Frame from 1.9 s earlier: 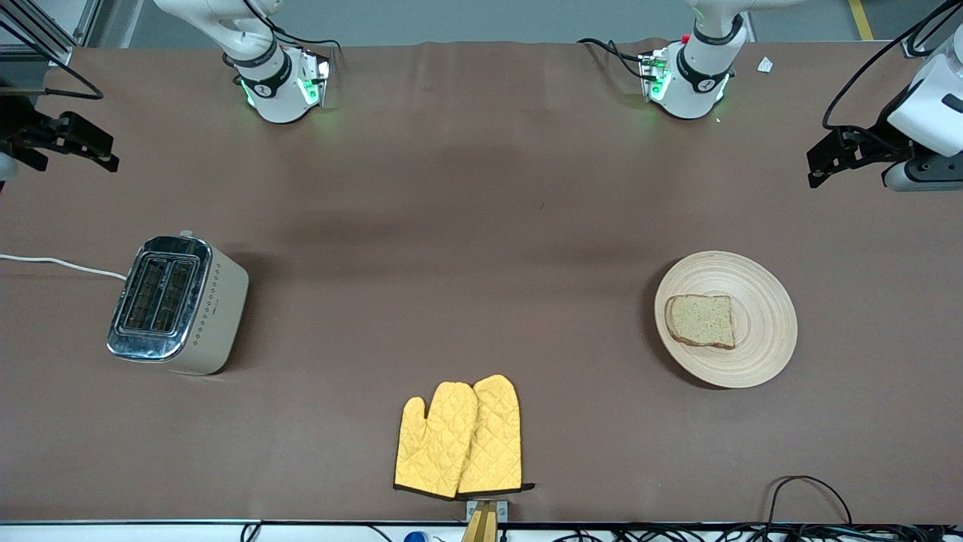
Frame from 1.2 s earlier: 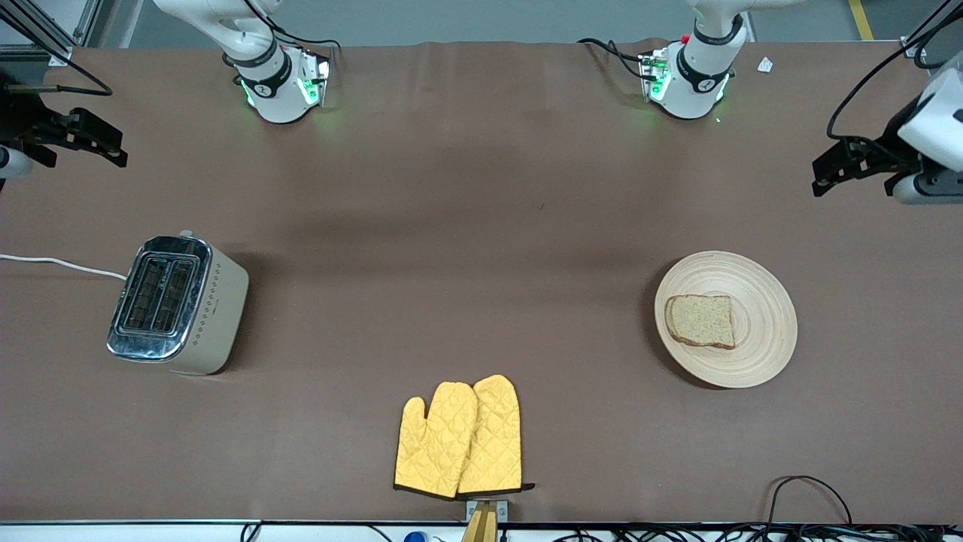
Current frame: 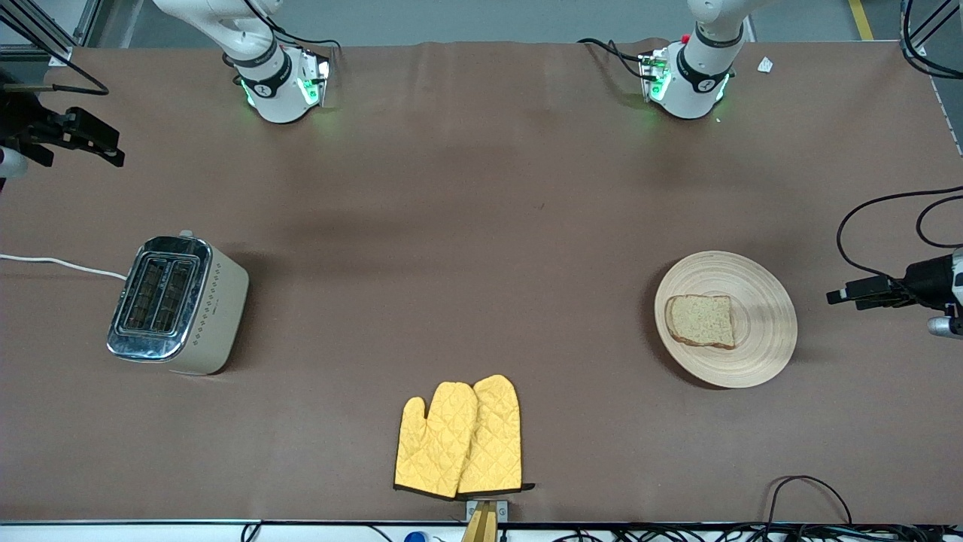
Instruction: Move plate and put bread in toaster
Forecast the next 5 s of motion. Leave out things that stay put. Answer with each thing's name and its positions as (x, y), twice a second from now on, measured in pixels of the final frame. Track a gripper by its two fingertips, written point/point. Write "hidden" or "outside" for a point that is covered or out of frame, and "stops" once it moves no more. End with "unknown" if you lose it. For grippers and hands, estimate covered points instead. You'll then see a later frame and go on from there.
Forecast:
round wooden plate: (725, 319) (725, 319) (725, 319) (725, 319) (725, 319) (725, 319) (725, 320) (713, 324) (677, 326) (623, 316) (556, 289)
slice of bread: (700, 321) (700, 321) (700, 321) (700, 321) (700, 321) (700, 321) (698, 322) (685, 326) (649, 325) (598, 311) (533, 283)
robot's left gripper: (830, 300)/(857, 305) (810, 304)/(828, 308) (790, 306)/(802, 308) (783, 312)/(792, 313) (779, 315)/(785, 316) (776, 316)/(779, 316) (778, 316)/(780, 316) (770, 321)/(772, 322) (739, 330)/(740, 332) (684, 325)/(685, 327) (615, 304)/(616, 305)

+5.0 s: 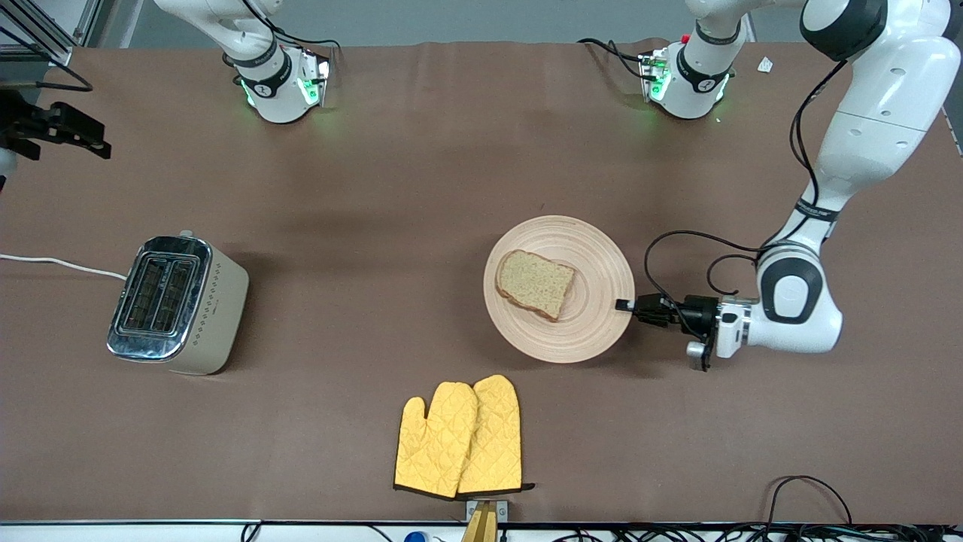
round wooden plate: (558, 289) (512, 281) (489, 279) (472, 279) (456, 280) stops
slice of bread: (536, 283) (490, 276) (467, 276) (451, 278) (435, 279) stops
robot's left gripper: (618, 304)/(618, 306) (569, 293)/(570, 294) (525, 287)/(527, 289) (509, 283)/(511, 285) (498, 280)/(507, 287) (512, 298)/(529, 308) (570, 324)/(594, 334) (648, 321)/(685, 329) (746, 289)/(800, 289) (810, 265)/(873, 259) (812, 204)/(879, 197)
robot's right gripper: (41, 154)/(107, 152) (11, 166)/(78, 168) (27, 190)/(92, 191) (36, 196)/(99, 196) (51, 202)/(113, 200) (123, 212)/(180, 206) (254, 240)/(301, 242) (346, 254)/(388, 262) (369, 265)/(396, 271) (380, 263)/(406, 269) (384, 268)/(409, 274)

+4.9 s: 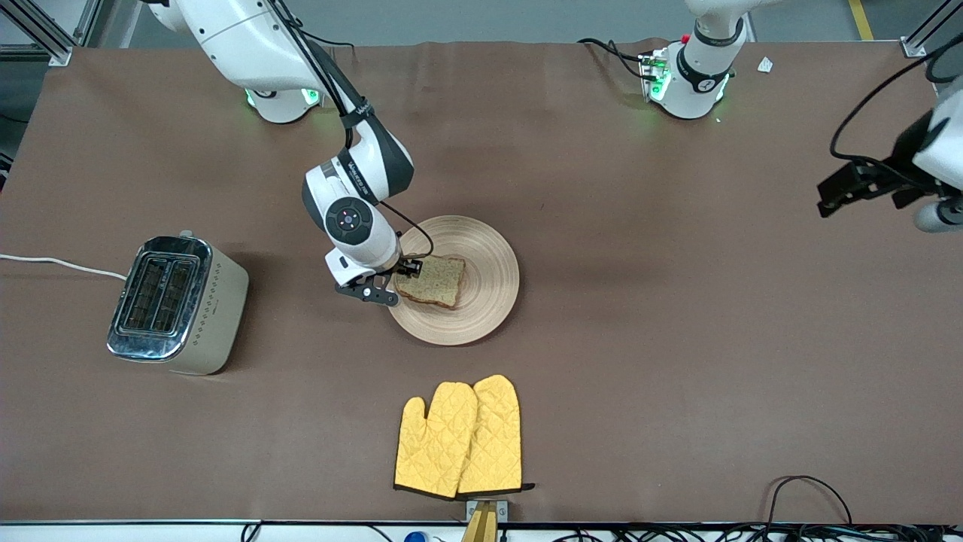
slice of bread: (430, 280) (430, 280) (430, 280) (430, 280) (367, 278) (301, 275) (225, 266) (149, 257) (130, 261) (138, 270) (145, 275)
robot's left gripper: (825, 212)/(893, 204) (793, 167)/(855, 160) (790, 155)/(853, 153) (797, 157)/(862, 157) (799, 159)/(865, 158) (797, 164)/(862, 164) (799, 173)/(863, 173) stops
robot's right gripper: (383, 267)/(409, 273) (387, 270)/(412, 276) (394, 272)/(414, 276) (402, 274)/(404, 275) (370, 255)/(373, 256) (268, 247)/(270, 248) (178, 234)/(181, 236) (113, 242)/(116, 244) (112, 259)/(115, 260) (121, 266)/(123, 267) (127, 268)/(130, 269)

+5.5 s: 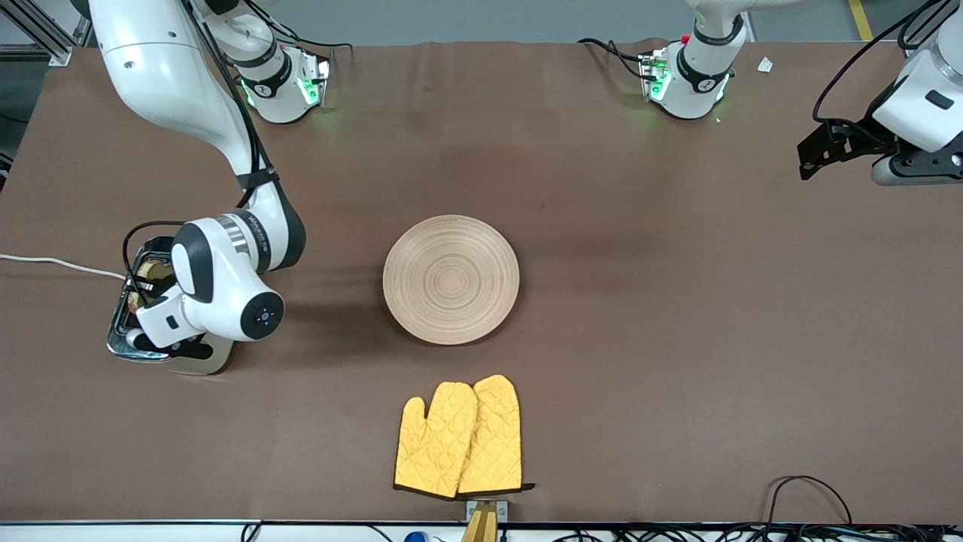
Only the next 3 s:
robot's right gripper: (137, 284)/(139, 285) (142, 280)/(179, 289) (147, 236)/(207, 253) (85, 163)/(151, 183) outside/(62, 172) outside/(60, 173) (42, 169)/(100, 175)

